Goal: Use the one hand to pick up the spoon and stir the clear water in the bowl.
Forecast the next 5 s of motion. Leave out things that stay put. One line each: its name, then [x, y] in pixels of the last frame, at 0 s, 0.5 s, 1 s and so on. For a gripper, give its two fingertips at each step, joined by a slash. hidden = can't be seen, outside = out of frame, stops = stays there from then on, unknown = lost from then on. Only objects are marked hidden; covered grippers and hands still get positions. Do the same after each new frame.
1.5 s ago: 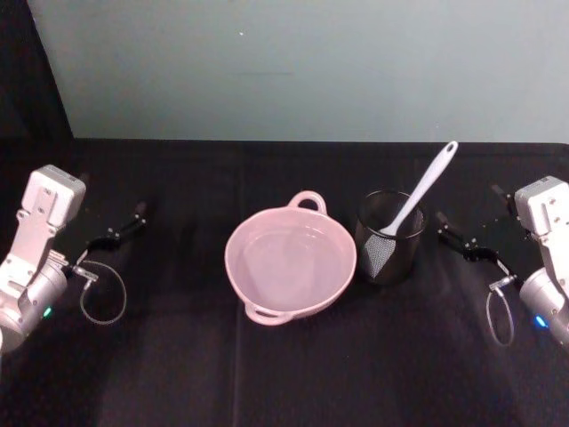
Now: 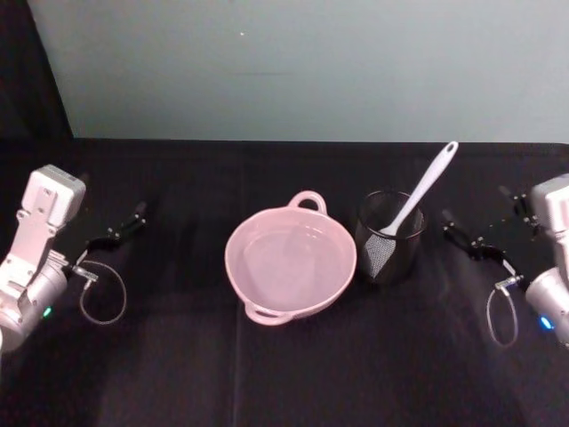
white silicone spatula spoon: [406, 211] [406, 211] [406, 211] [406, 211] [406, 208] [406, 203] [406, 185] [406, 159] [405, 133] [407, 126] [393, 125]
robot's right gripper: [445, 216]/[498, 193] [461, 205]/[503, 206] [415, 176]/[446, 182] [410, 158]/[432, 166] [427, 149]/[437, 153] [431, 137]/[435, 139] [404, 121]/[409, 119] [393, 91]/[398, 88] [390, 56]/[396, 52] [397, 44]/[403, 41] [398, 44]/[404, 41]

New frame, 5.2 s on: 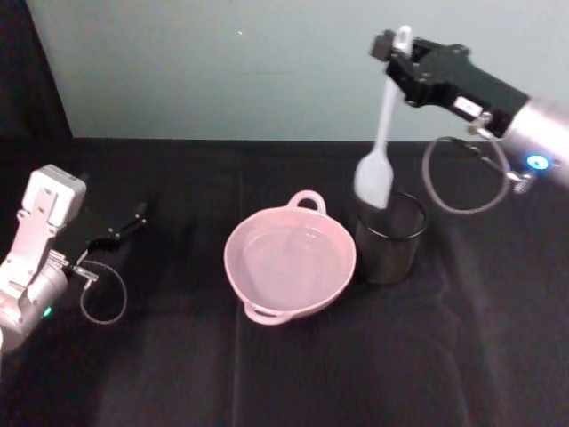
white silicone spatula spoon: [383, 126] [332, 168] [280, 210] [276, 230] [258, 208] [266, 215] [275, 223] [279, 224] [266, 200] [260, 198] [256, 202]
robot's right gripper: [372, 47]/[377, 43] [274, 87]/[278, 82] [255, 153]/[258, 148] [247, 178]/[251, 172] [233, 152]/[236, 148] [269, 130]/[273, 126] [278, 160]/[282, 155] [245, 173]/[249, 168] [228, 147]/[232, 142] [271, 129]/[276, 125] [268, 150]/[272, 146]

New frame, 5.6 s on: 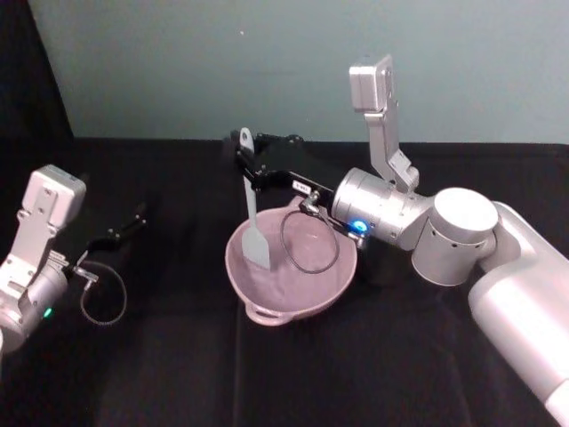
white silicone spatula spoon: [252, 206] [282, 194] [293, 195] [275, 214] [280, 196] [291, 188] [306, 202] [285, 201] [265, 200] [286, 203] [299, 211]
robot's right gripper: [225, 144]/[230, 140] [261, 120]/[266, 116] [278, 136]/[283, 132] [248, 155]/[254, 151] [232, 135]/[237, 131] [279, 125]/[284, 122] [289, 144]/[294, 140] [257, 161]/[262, 157] [234, 145]/[239, 142] [273, 130]/[279, 127] [286, 153]/[291, 149]

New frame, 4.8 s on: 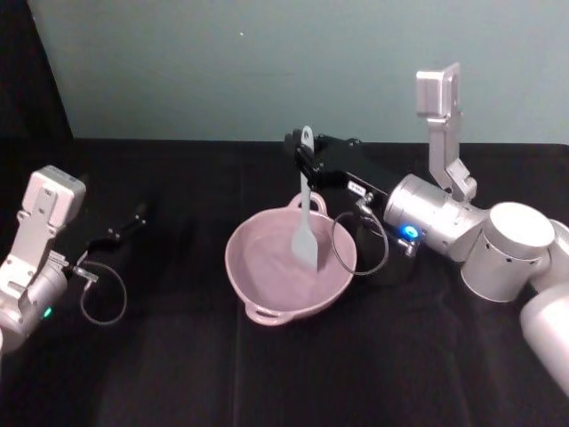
white silicone spatula spoon: [306, 205] [288, 222] [263, 211] [282, 193] [317, 199] [293, 212] [258, 210] [270, 195] [305, 193] [329, 168] [357, 122]
robot's right gripper: [287, 141]/[292, 138] [269, 164]/[274, 160] [234, 152]/[239, 149] [266, 127]/[271, 124] [304, 138]/[309, 135] [275, 155]/[280, 152] [228, 150]/[233, 147] [248, 132]/[253, 129] [293, 136]/[298, 133] [324, 102]/[329, 99] [359, 38]/[365, 36]

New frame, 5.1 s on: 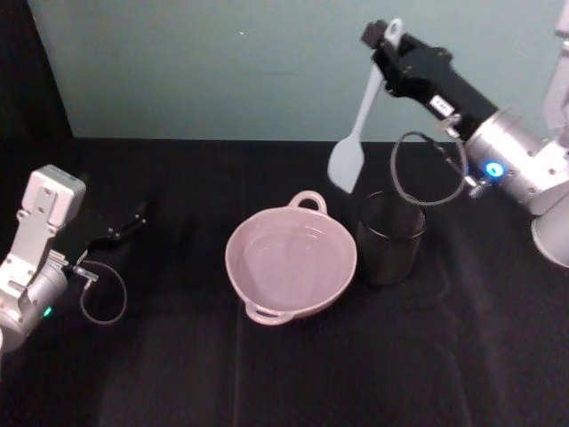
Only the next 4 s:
white silicone spatula spoon: [363, 112] [400, 119] [410, 161] [399, 189] [397, 201] [410, 207] [413, 212] stops
robot's right gripper: [368, 33]/[374, 31] [408, 43]/[414, 41] [415, 88]/[420, 86] [407, 119]/[412, 118] [410, 133]/[414, 133] [421, 137]/[439, 138] [432, 164]/[465, 165] [441, 193]/[480, 193] [457, 200]/[506, 187]

